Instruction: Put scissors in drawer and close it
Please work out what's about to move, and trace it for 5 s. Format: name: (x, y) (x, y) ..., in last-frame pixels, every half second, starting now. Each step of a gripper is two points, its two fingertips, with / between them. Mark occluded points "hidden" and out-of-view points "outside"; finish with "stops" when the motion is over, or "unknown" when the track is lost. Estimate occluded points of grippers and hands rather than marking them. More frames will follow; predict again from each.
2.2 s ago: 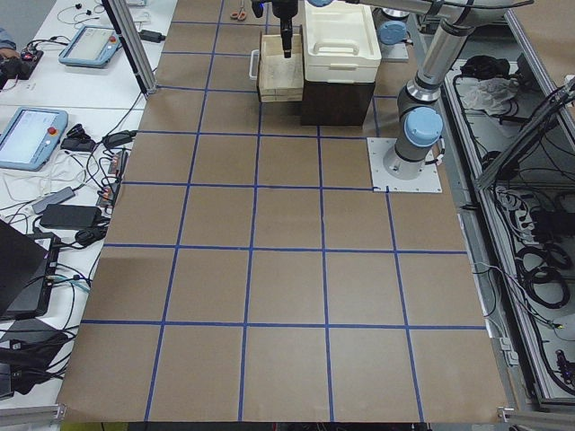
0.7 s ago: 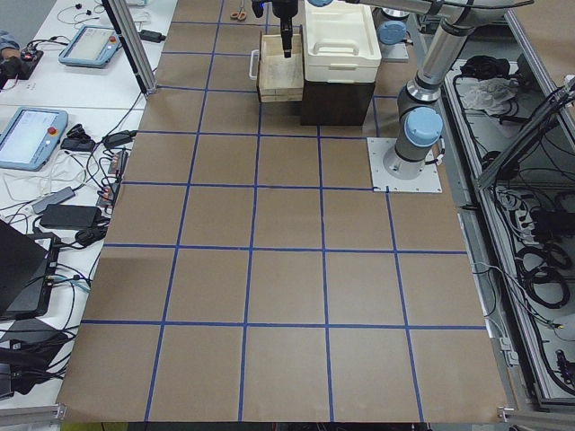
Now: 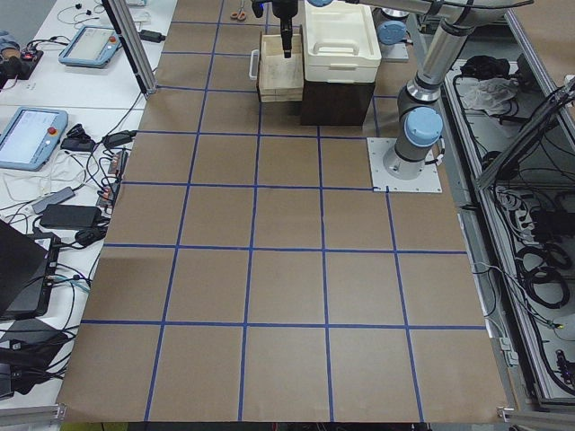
robot's right gripper: outside outside outside outside outside outside (251, 0)/outside (251, 5)/(235, 3) (251, 6)/(236, 5) (252, 6)/(238, 6) (248, 4)/(243, 4)

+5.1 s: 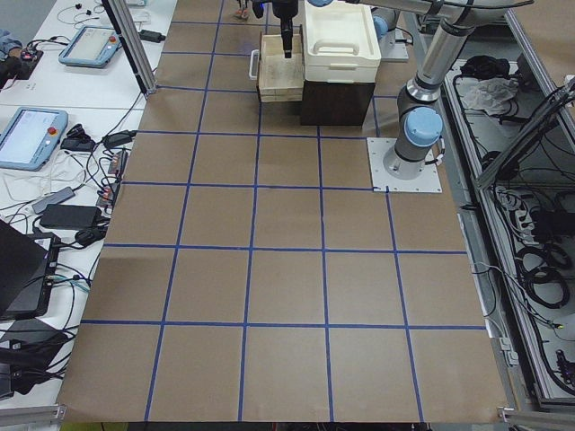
orange-handled scissors: (242, 10) (245, 7) (248, 3) (252, 4) (261, 17) (269, 34) (277, 55) (277, 64) (278, 72) stops
robot's right gripper: (248, 2)/(243, 2) outside outside outside (272, 21)/(265, 21) (280, 38)/(273, 38) (282, 50)/(276, 51) (283, 55)/(277, 56) (287, 55)/(273, 56) (282, 37)/(263, 30) (273, 6)/outside

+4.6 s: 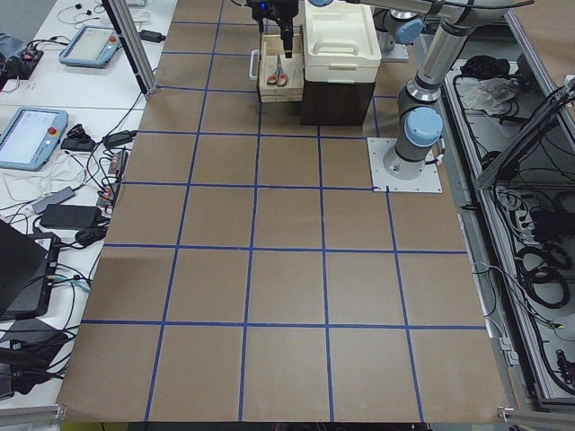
wooden drawer with white handle: (279, 67) (279, 67) (279, 67) (279, 67) (279, 67) (279, 67) (279, 67) (279, 67) (287, 67) (302, 66) (316, 66)
robot's left gripper: (288, 58)/(288, 40) (288, 58)/(288, 40) (289, 58)/(288, 40) (289, 58)/(288, 40) (283, 58)/(283, 41) (253, 62)/(251, 45) (231, 67)/(229, 51) (236, 79)/(235, 64) (250, 80)/(249, 65) (266, 76)/(267, 61) (284, 73)/(285, 57)
robot's right gripper: (279, 32)/(262, 24) (274, 3)/outside outside outside outside outside outside outside stops

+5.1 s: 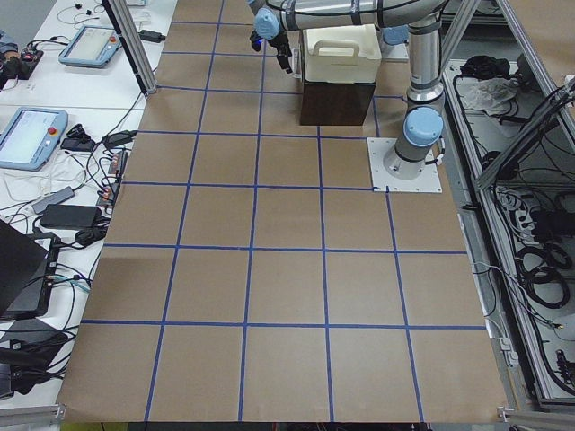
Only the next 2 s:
robot's left gripper: (289, 72)/(289, 57) (296, 73)/(296, 58) (277, 61)/(278, 44) (275, 43)/(278, 27) (291, 51)/(291, 32)

